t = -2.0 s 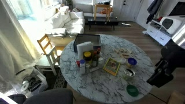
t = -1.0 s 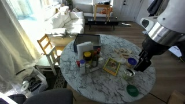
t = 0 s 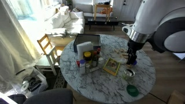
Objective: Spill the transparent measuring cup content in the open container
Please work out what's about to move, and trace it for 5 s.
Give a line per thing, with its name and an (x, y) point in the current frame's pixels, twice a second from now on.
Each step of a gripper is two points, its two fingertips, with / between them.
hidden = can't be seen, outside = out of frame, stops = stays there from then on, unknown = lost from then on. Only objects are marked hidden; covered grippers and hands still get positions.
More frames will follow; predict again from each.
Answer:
transparent measuring cup: (123, 61) (123, 61) (123, 61) (123, 61) (123, 61) (123, 61) (123, 61) (123, 61) (125, 61) (126, 61) (127, 61)
gripper: (128, 53)/(128, 64) (122, 54)/(125, 61) (118, 54)/(122, 60) (118, 56)/(122, 62) (120, 59)/(126, 63) (119, 59)/(125, 62) (118, 60)/(122, 63) (119, 62)/(121, 62) (121, 62)/(122, 62) (121, 61)/(121, 62) (121, 60)/(122, 60)

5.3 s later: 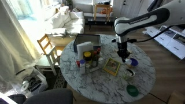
transparent measuring cup: (128, 62) (127, 63) (127, 64) (127, 66) (128, 67) (129, 67) (129, 67) (129, 67) (128, 64) (126, 62) hidden
gripper: (124, 62)/(125, 62) (127, 64)/(128, 64) (123, 66)/(123, 66) (124, 66)/(124, 66) (128, 69)/(129, 69) (128, 70)/(129, 71) (128, 68)/(128, 68) (130, 68)/(130, 69) (127, 71)/(128, 72) (127, 65)/(128, 66) (126, 64)/(127, 64)

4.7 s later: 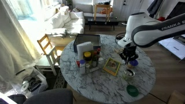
gripper: (126, 64)/(127, 64) (127, 64)/(128, 64) (128, 65)/(129, 65) (127, 65)/(128, 65) (129, 64)/(130, 64) (131, 64)/(131, 64) (130, 65)/(130, 64) (129, 66)/(129, 65) (126, 67)/(126, 67) (125, 68)/(126, 66) (122, 69)/(127, 63)

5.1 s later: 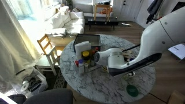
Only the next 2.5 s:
gripper: (121, 68)/(127, 61) (122, 62)/(128, 55) (126, 58)/(136, 52) (128, 54)/(141, 51) (127, 50)/(140, 51) (125, 46)/(137, 50)

